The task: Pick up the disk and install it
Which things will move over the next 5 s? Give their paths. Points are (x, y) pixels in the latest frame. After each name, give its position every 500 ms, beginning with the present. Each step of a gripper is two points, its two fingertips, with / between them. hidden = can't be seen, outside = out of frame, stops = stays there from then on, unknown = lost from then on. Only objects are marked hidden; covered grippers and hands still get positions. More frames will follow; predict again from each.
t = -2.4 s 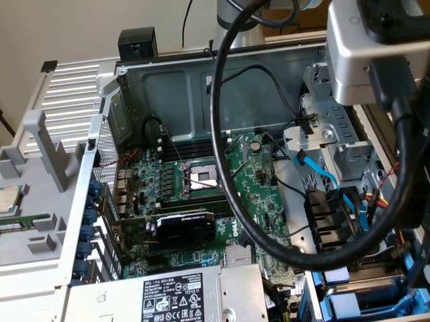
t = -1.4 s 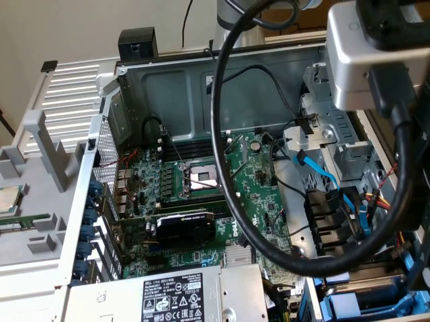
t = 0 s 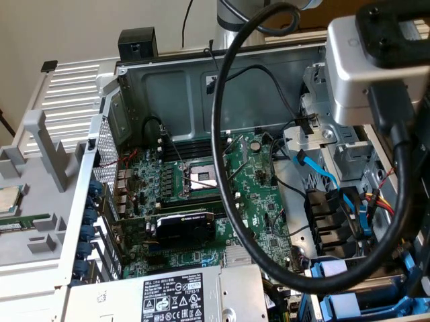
black robot gripper: (396, 233)/(408, 295) (395, 232)/(408, 295) (394, 231)/(407, 295) (389, 229)/(406, 293) stops

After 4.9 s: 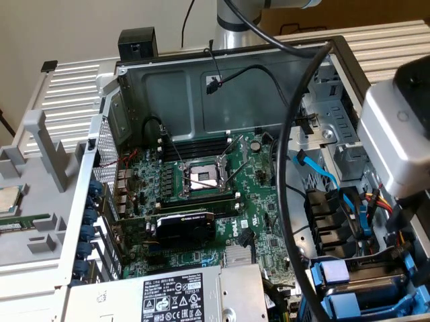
black robot gripper: (388, 228)/(405, 288) (388, 228)/(405, 287) (388, 229)/(404, 286) (388, 229)/(403, 285) (388, 229)/(403, 283) (388, 230)/(403, 285) (387, 232)/(404, 287) (386, 233)/(403, 289) (385, 234)/(402, 291) (383, 236)/(400, 291) (381, 238)/(399, 293)

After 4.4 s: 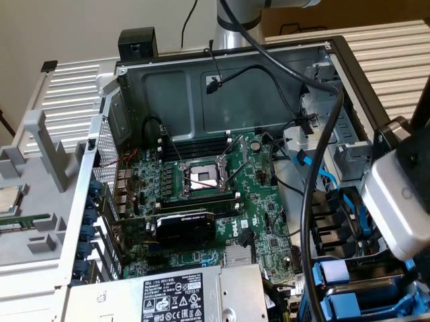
black robot gripper: (383, 235)/(400, 291) (381, 237)/(399, 293) (380, 239)/(398, 294) (378, 240)/(397, 295) stops

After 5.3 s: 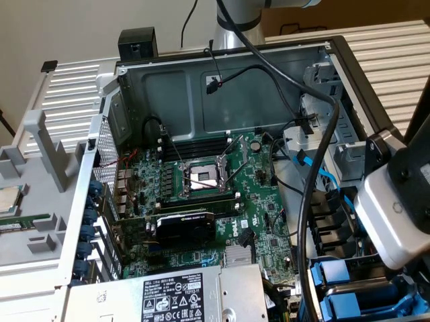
black robot gripper: (376, 240)/(396, 295) (378, 240)/(397, 295) (378, 240)/(398, 295) (378, 240)/(398, 296) (378, 240)/(399, 297) (378, 241)/(399, 298) (377, 241)/(399, 299) (377, 241)/(399, 300) stops

